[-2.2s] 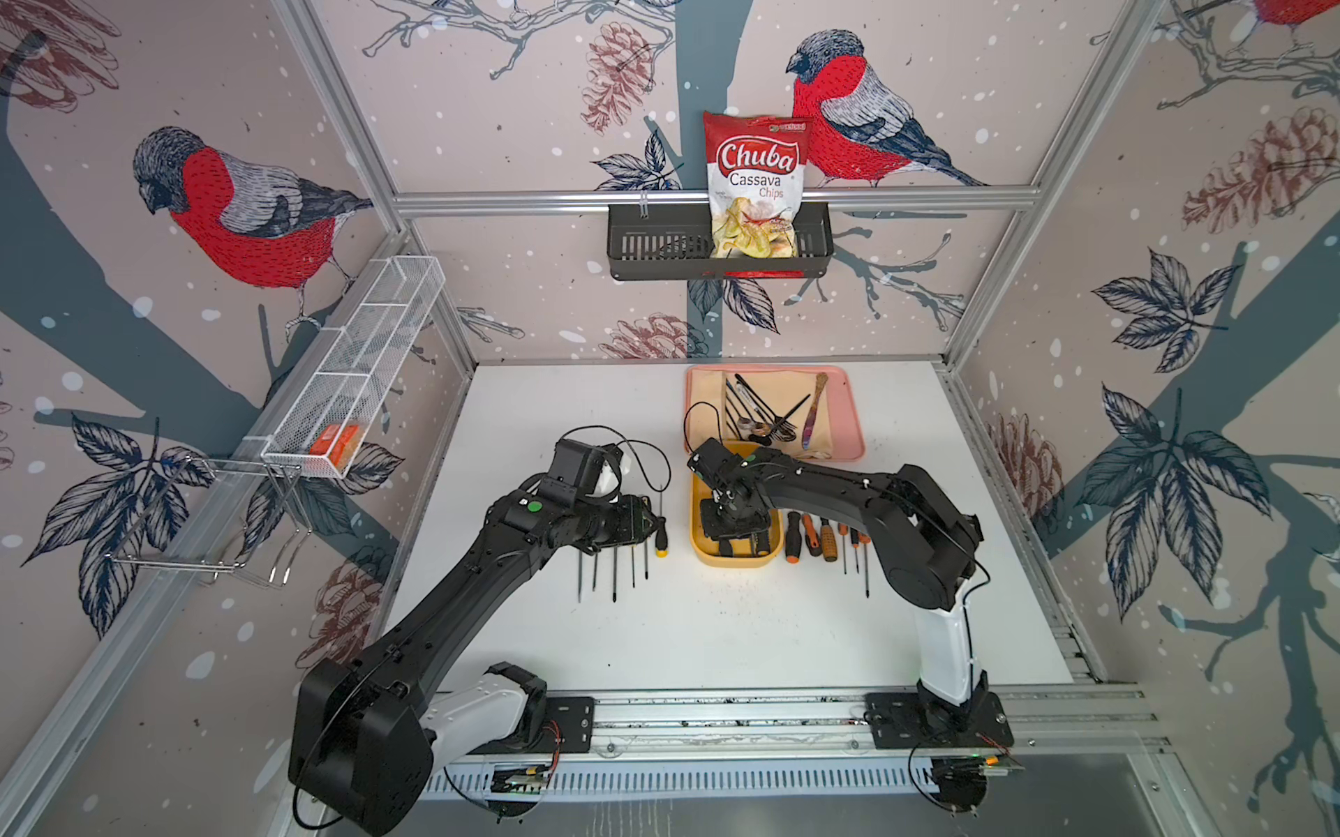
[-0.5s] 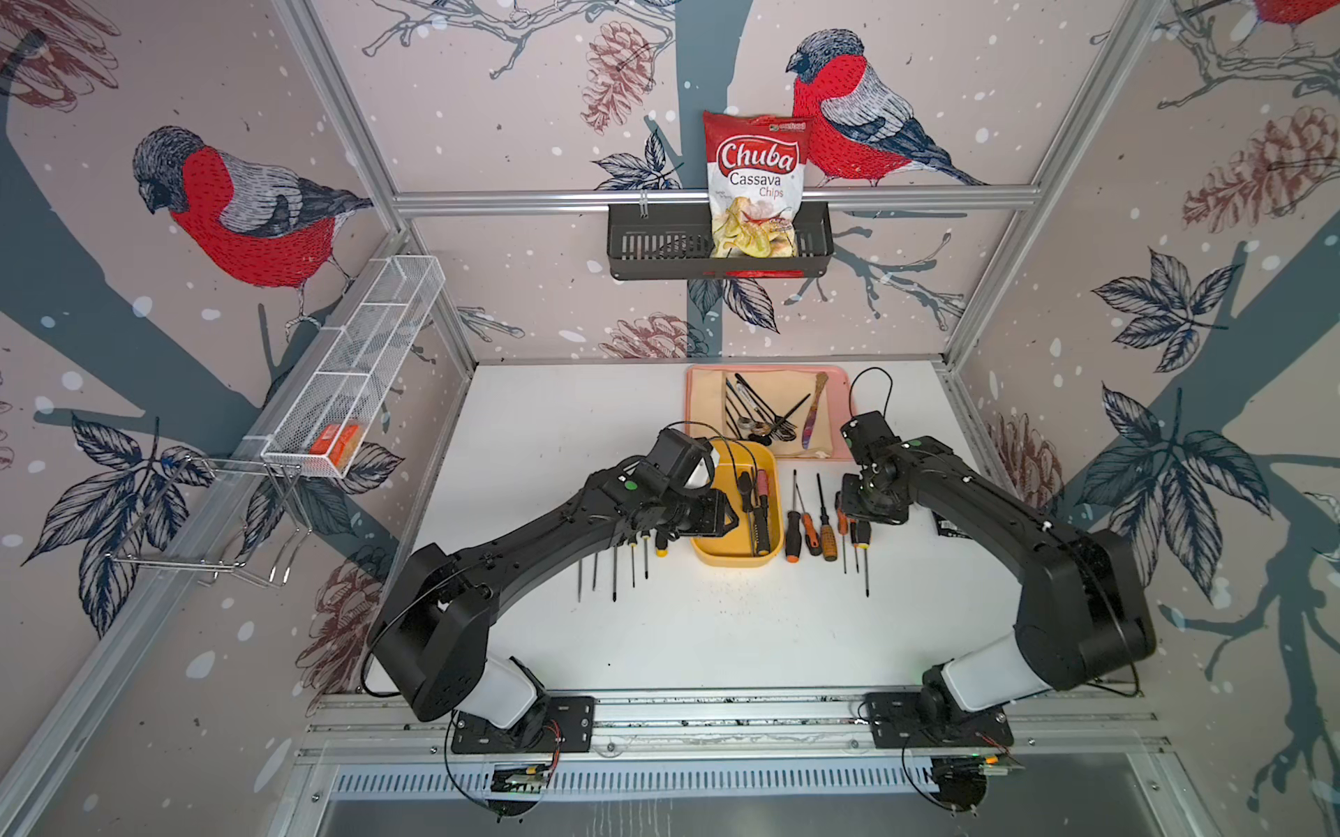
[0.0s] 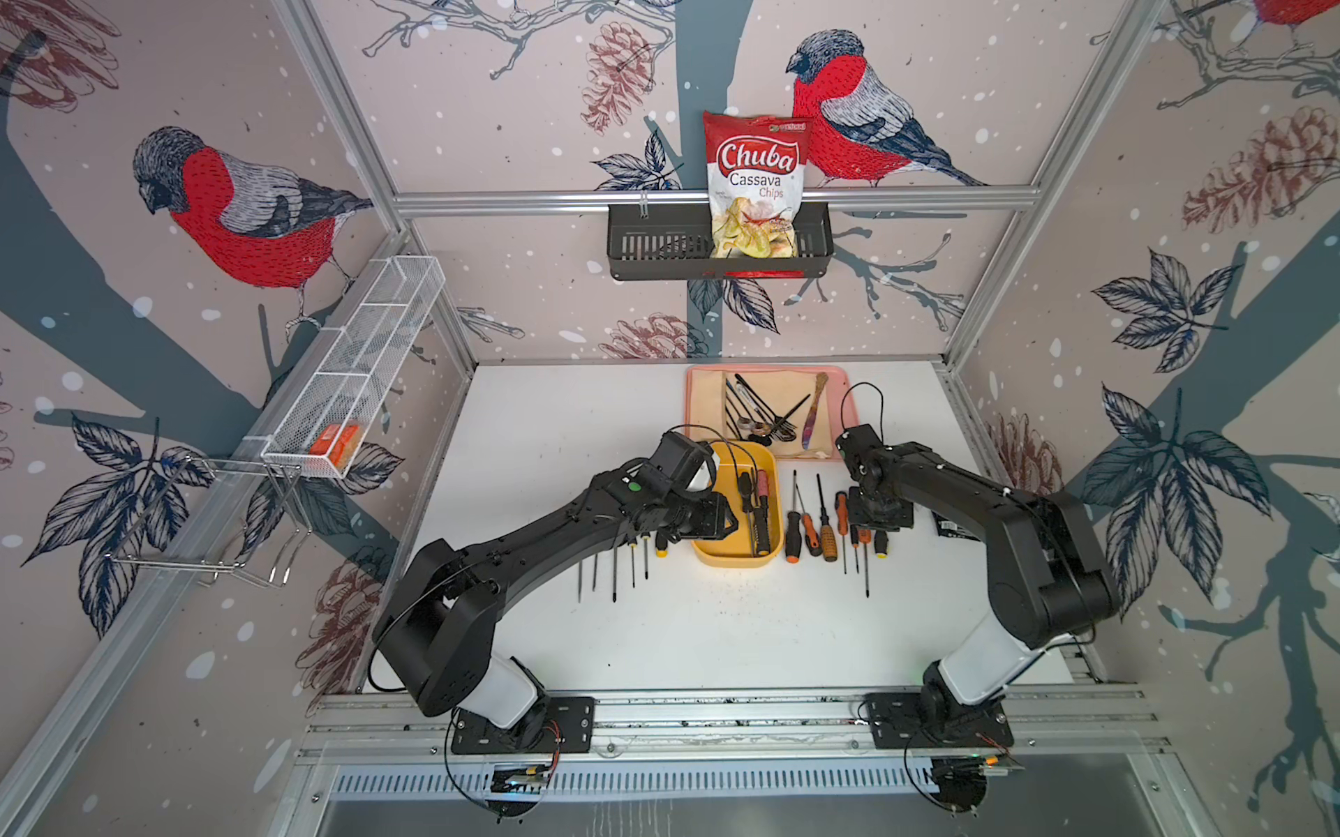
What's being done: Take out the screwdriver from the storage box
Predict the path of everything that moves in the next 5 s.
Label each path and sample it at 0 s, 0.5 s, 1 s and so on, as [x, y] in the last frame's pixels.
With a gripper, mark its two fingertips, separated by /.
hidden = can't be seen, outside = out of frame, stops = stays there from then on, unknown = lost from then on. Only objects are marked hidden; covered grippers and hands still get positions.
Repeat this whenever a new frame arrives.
black screwdriver: [750, 513] [750, 513] [750, 513] [750, 513] [750, 513] [750, 513] [748, 513] [743, 513] [728, 513] [664, 524] [590, 543]
robot's left gripper: [718, 526]/[737, 526] [718, 526]/[736, 526] [718, 525]/[737, 525] [720, 515]/[739, 515] [727, 506]/[746, 505] [734, 500]/[754, 498] [736, 497]/[753, 496] [738, 500]/[744, 500] [731, 492]/[738, 492] [686, 491]/[694, 491] [587, 514]/[595, 513]
robot's right gripper: [877, 523]/[885, 524] [874, 531]/[884, 531] [872, 525]/[885, 526] [855, 502]/[869, 505] [815, 509]/[829, 512] [800, 521]/[814, 523] [801, 522]/[814, 523] [802, 523]/[815, 524] [796, 527]/[810, 529] [766, 528]/[780, 529] [739, 527]/[753, 526]

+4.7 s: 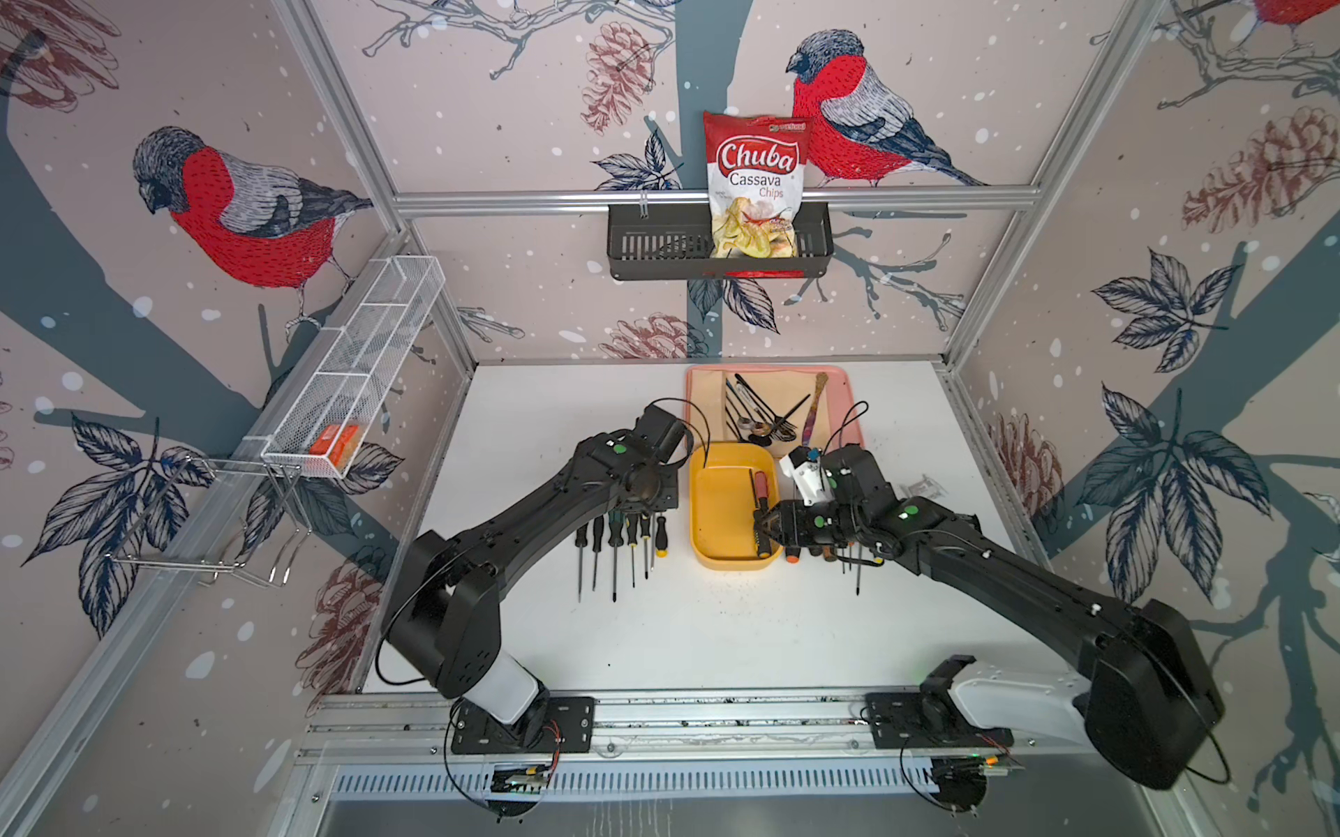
black screwdriver: [643, 527] [576, 547] [561, 553] stops
robot's left gripper: [652, 497]/[659, 497] [568, 521]/[576, 520] [559, 529]/[566, 528] [558, 535]/[567, 534] [556, 532]/[569, 531] [573, 508]/[588, 505] [638, 512]/[656, 511] [650, 512]/[668, 511] [651, 513]/[668, 512] [653, 516]/[671, 515] [678, 516]/[696, 516]

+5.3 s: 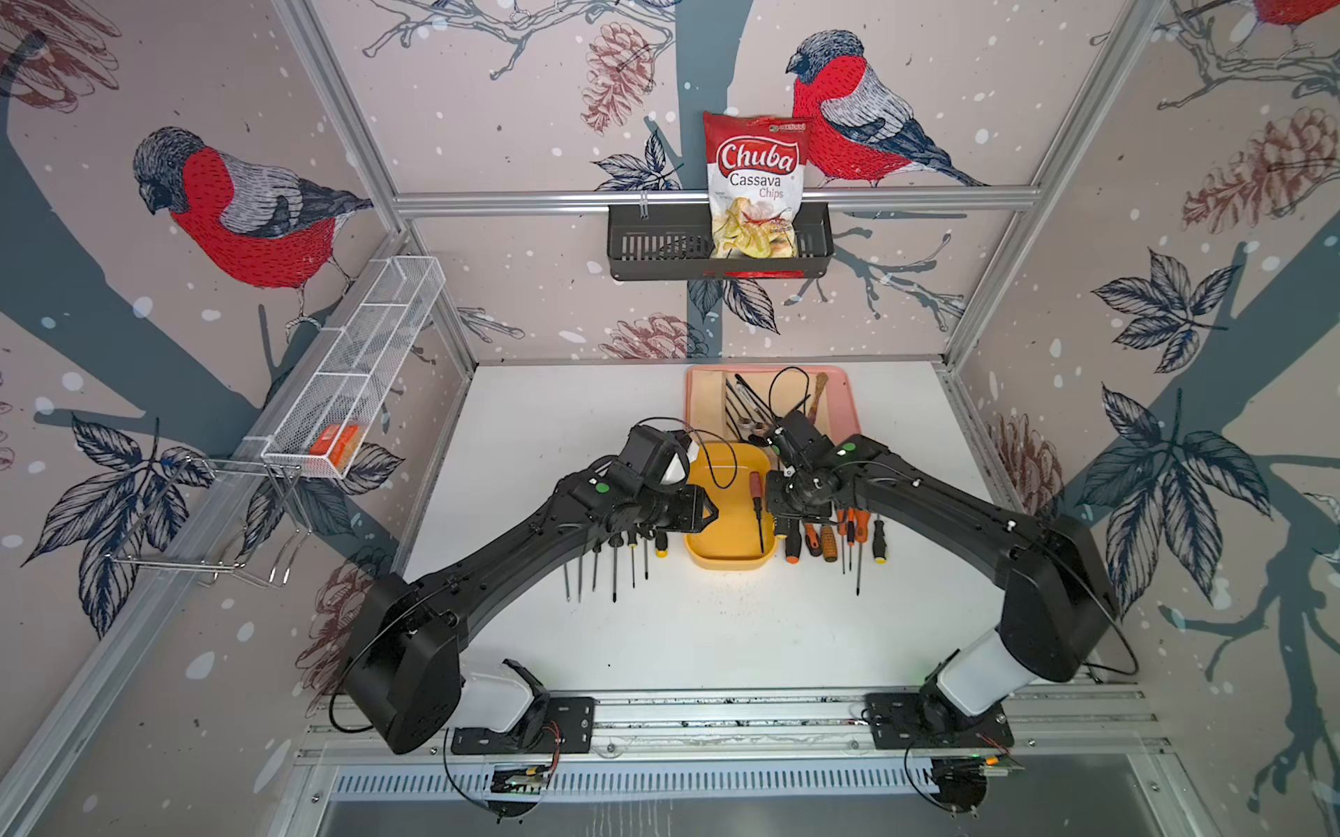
long black and yellow screwdriver: [783, 504] [863, 508] [894, 515] stops
robot's left gripper: [699, 513]/[717, 514] [726, 519]/[745, 521] [732, 521]/[749, 523] [731, 523]/[749, 525] [730, 524]/[748, 527] [731, 521]/[748, 524] [733, 511]/[751, 512] [732, 504]/[751, 503] [747, 500]/[766, 499] [747, 503]/[765, 502] [746, 504]/[754, 503]
robot's right gripper: [773, 504]/[784, 506] [862, 515]/[873, 518] [892, 525]/[904, 527] [888, 530]/[899, 532] [885, 533]/[900, 534] [883, 521]/[899, 523] [869, 496]/[886, 501] [843, 504]/[860, 510] [827, 522]/[842, 527] stops

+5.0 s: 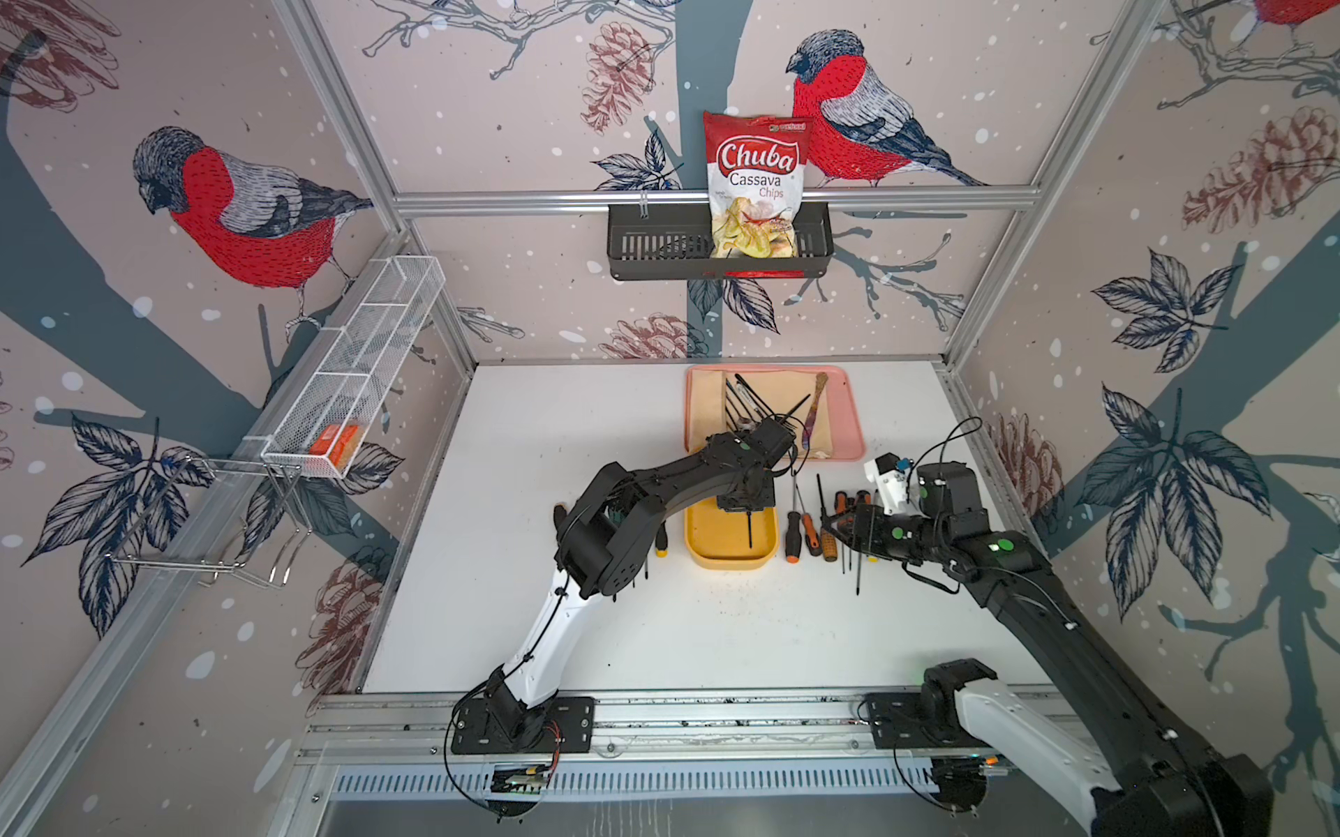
red-handled screwdriver: [750, 508] [743, 502] [697, 506] [590, 531] [558, 542] [555, 547] stops
robot's left gripper: [747, 504]/[753, 503] [747, 494]/[752, 494] [705, 492]/[711, 492] [590, 514]/[595, 514] [542, 528]/[547, 527] [543, 541]/[549, 540] [543, 542]/[553, 540] [541, 539]/[553, 537] [542, 517]/[560, 511] [508, 484]/[559, 465] [490, 481]/[542, 465]
robot's right gripper: [824, 524]/[838, 528] [822, 523]/[836, 528] [790, 521]/[803, 525] [759, 519]/[773, 522] [758, 517]/[772, 519] [759, 516]/[773, 519] [762, 514]/[776, 517] [764, 512]/[778, 516] [790, 480]/[812, 486] [905, 443]/[956, 472] [945, 489]/[997, 522]

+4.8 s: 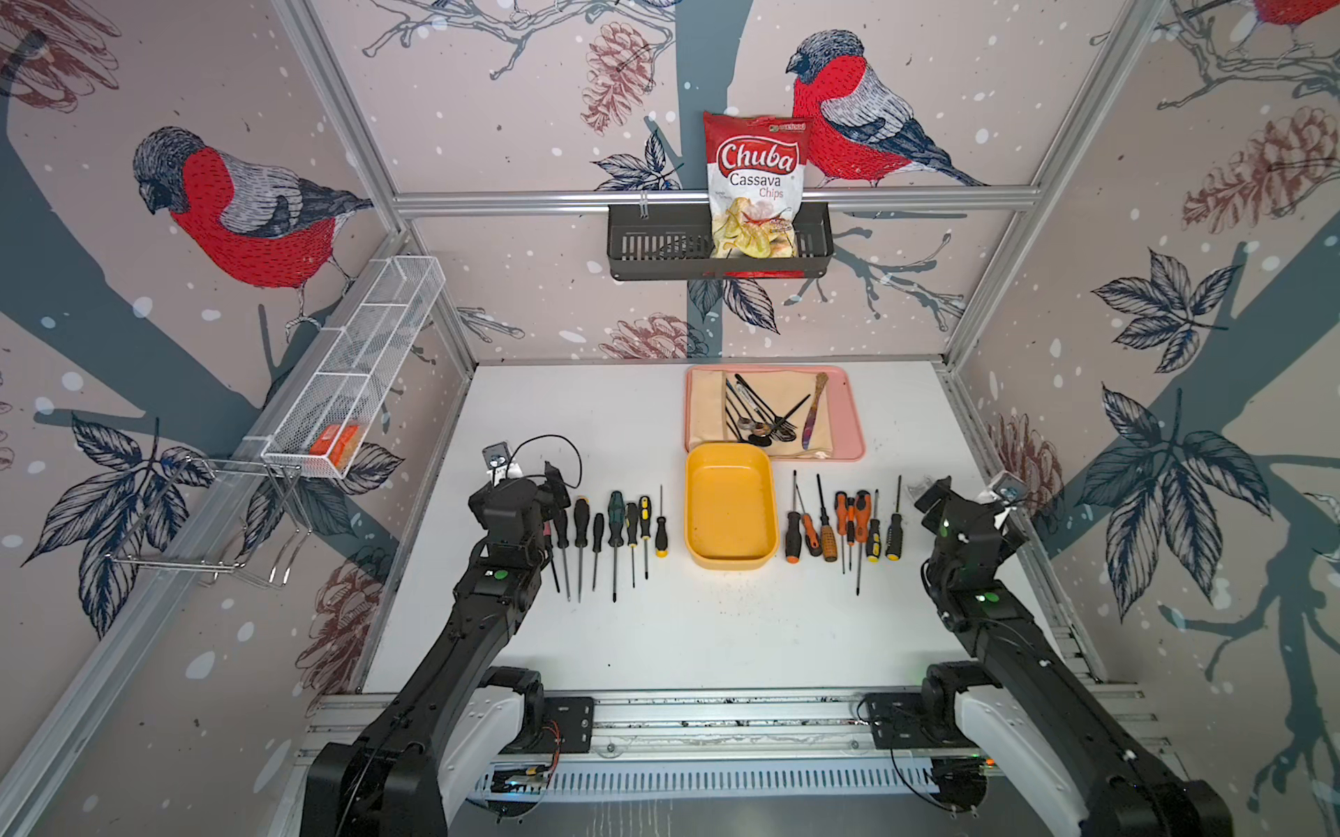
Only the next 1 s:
robot's right gripper: [949, 480]/[1001, 514] [931, 487]/[983, 516] [906, 473]/[959, 491]

